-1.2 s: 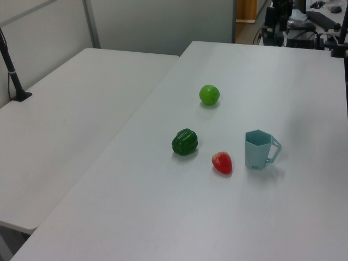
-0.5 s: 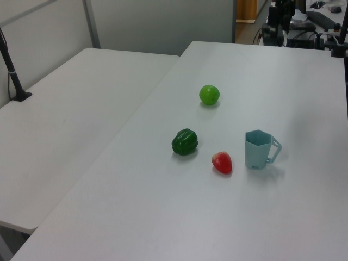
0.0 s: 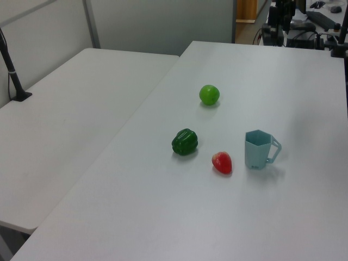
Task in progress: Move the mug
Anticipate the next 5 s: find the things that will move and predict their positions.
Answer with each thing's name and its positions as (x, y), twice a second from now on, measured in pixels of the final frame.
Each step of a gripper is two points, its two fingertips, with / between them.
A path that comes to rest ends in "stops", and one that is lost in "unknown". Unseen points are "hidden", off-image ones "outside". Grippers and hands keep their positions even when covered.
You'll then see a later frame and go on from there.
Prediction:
light blue hexagonal mug: (260, 150) (260, 150) (260, 150) (260, 150) (260, 150) (260, 150) (260, 150) (259, 149) (255, 148) (252, 133) (251, 95)
gripper: (286, 30)/(274, 38) (282, 34)/(271, 41) (275, 48)/(269, 57) (281, 80)/(279, 91) (279, 106)/(278, 120) (288, 128)/(289, 144) (281, 142)/(281, 154) (276, 148)/(276, 157) (276, 152)/(276, 156) (273, 142)/(272, 146) (269, 96)/(267, 100)

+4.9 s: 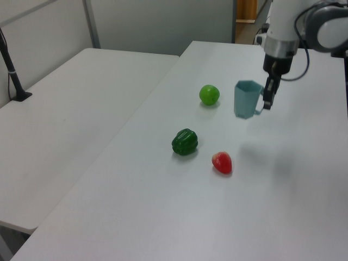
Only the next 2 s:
light blue hexagonal mug: (249, 99) (258, 82) (256, 95) (253, 104) (253, 105)
gripper: (268, 105)/(267, 109) (276, 83)/(274, 86) (274, 98)/(272, 100) (272, 106)/(270, 109) (272, 102)/(268, 111)

